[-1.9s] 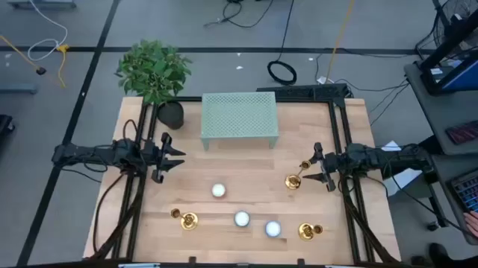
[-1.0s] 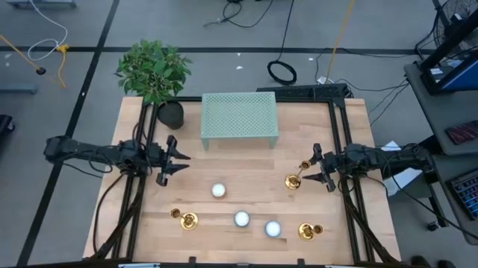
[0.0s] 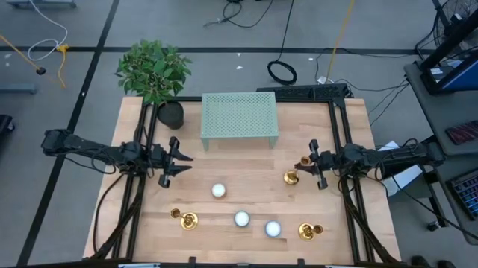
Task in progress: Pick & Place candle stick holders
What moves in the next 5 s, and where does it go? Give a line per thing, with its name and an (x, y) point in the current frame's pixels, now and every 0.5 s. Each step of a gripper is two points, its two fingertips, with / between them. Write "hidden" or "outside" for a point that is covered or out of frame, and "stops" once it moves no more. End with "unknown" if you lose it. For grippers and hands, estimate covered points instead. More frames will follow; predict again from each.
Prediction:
tall gold candlestick holder: (297, 170) (300, 149) (287, 120) (273, 93) (268, 83) stops
robot's left gripper: (193, 161)/(192, 167) (193, 160)/(191, 167) (192, 160)/(191, 166) (192, 160)/(191, 167) (193, 160)/(191, 167) (193, 160)/(191, 167) (193, 160)/(191, 167) (193, 160)/(191, 167) (196, 158)/(195, 165) (193, 161)/(192, 168) (191, 171)/(189, 178)
robot's right gripper: (294, 168)/(294, 167) (301, 140)/(301, 140) (286, 109)/(287, 109) (268, 80)/(268, 80) (264, 73)/(265, 73) (263, 74)/(264, 73) (263, 76)/(266, 71) (271, 81)/(276, 74) (274, 96)/(279, 87) (271, 108)/(275, 98) (269, 115)/(272, 104)

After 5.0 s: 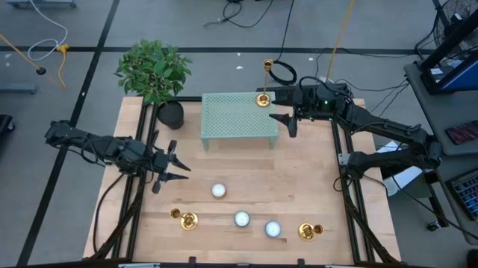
medium gold candlestick holder: (185, 219) (185, 219) (185, 219) (185, 219) (185, 219) (188, 217) (197, 204) (216, 176) (243, 131) (243, 105) (238, 92)
robot's left gripper: (191, 171)/(189, 178) (191, 167)/(189, 178) (182, 185)/(175, 196) (184, 208)/(174, 218) (192, 211)/(183, 222) (188, 222)/(188, 222) (198, 210)/(198, 211) (221, 174)/(221, 174) (249, 123)/(249, 123) (250, 94)/(250, 94) (240, 81)/(241, 82)
robot's right gripper: (269, 115)/(272, 104) (267, 124)/(269, 112) (266, 130)/(267, 118) (266, 132)/(266, 119) (266, 132)/(266, 119) (266, 132)/(266, 119) (266, 131)/(266, 120) (267, 134)/(267, 122) stops

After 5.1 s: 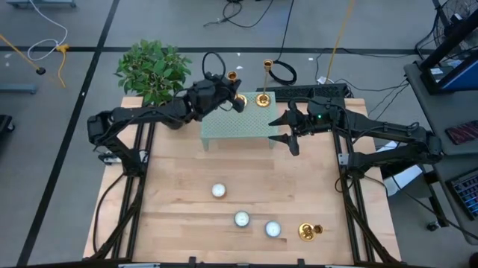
robot's left gripper: (240, 80)/(240, 81) (237, 79)/(238, 80) (236, 78)/(239, 80) (235, 77)/(238, 79) (234, 80)/(237, 83) (233, 85)/(236, 88) (230, 108)/(232, 112) (229, 131)/(229, 135) (230, 135)/(230, 140) (232, 132)/(234, 144) (233, 132)/(234, 143)
robot's right gripper: (269, 137)/(269, 126) (269, 137)/(269, 126) (269, 137)/(269, 126) (269, 137)/(269, 126) (276, 139)/(276, 127) (289, 151)/(288, 140) (305, 181)/(300, 170) (322, 209)/(313, 201) (322, 224)/(312, 217) (322, 231)/(311, 224) (315, 234)/(306, 228)

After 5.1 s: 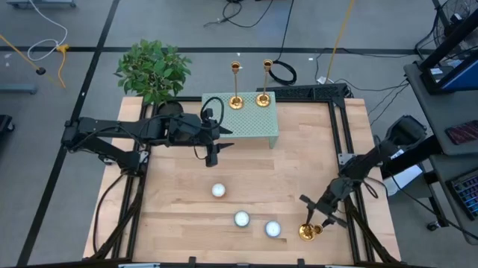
short gold candlestick holder: (310, 231) (309, 231) (290, 209) (269, 174) (261, 165) stops
robot's left gripper: (233, 132)/(234, 143) (232, 132)/(234, 143) (231, 132)/(233, 142) (226, 137)/(227, 147) (242, 155)/(242, 164) (260, 157)/(261, 167) (263, 159)/(263, 166) (263, 162)/(263, 162) (267, 159)/(268, 166) (270, 164)/(270, 167) (269, 166)/(269, 166)
robot's right gripper: (314, 234)/(306, 228) (311, 233)/(310, 233) (290, 206)/(290, 205) (266, 167)/(266, 166) (261, 161)/(261, 160) stops

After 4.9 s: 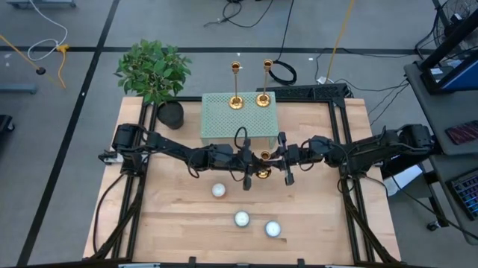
short gold candlestick holder: (264, 165) (248, 152) (232, 139) (219, 124) (217, 106) (214, 98) (212, 97) (211, 96) (211, 97) (212, 100) (212, 102)
robot's left gripper: (269, 166)/(269, 166) (268, 166)/(268, 166) (245, 146)/(245, 147) (224, 120)/(224, 121) (221, 102)/(222, 103) (215, 94)/(217, 95) (215, 93)/(217, 94) (214, 91)/(216, 93) (213, 91)/(219, 95) (212, 99)/(217, 104) (210, 120)/(214, 126)
robot's right gripper: (261, 161)/(261, 160) (263, 164)/(261, 156) (271, 162)/(271, 151) (276, 163)/(275, 152) (276, 162)/(275, 152) (276, 163)/(275, 152) (276, 163)/(275, 152) (276, 163)/(275, 152) (276, 164)/(275, 153) (277, 171)/(275, 156) (278, 178)/(275, 164)

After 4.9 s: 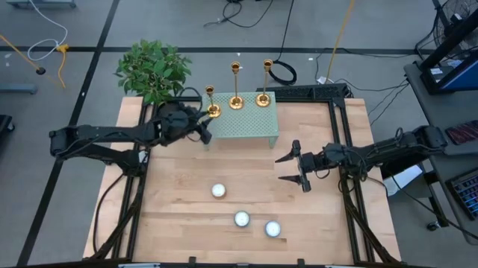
small white candle: (218, 191) (218, 191) (218, 190) (219, 190) (219, 189) (223, 184) (233, 162) (223, 130) (216, 123) stops
robot's left gripper: (209, 113)/(213, 118) (219, 154)/(221, 161) (220, 186)/(219, 193) (219, 193)/(218, 200) (221, 196)/(220, 201) (225, 193)/(225, 193) (240, 168)/(240, 168) (225, 132)/(225, 133) (218, 129)/(218, 129) stops

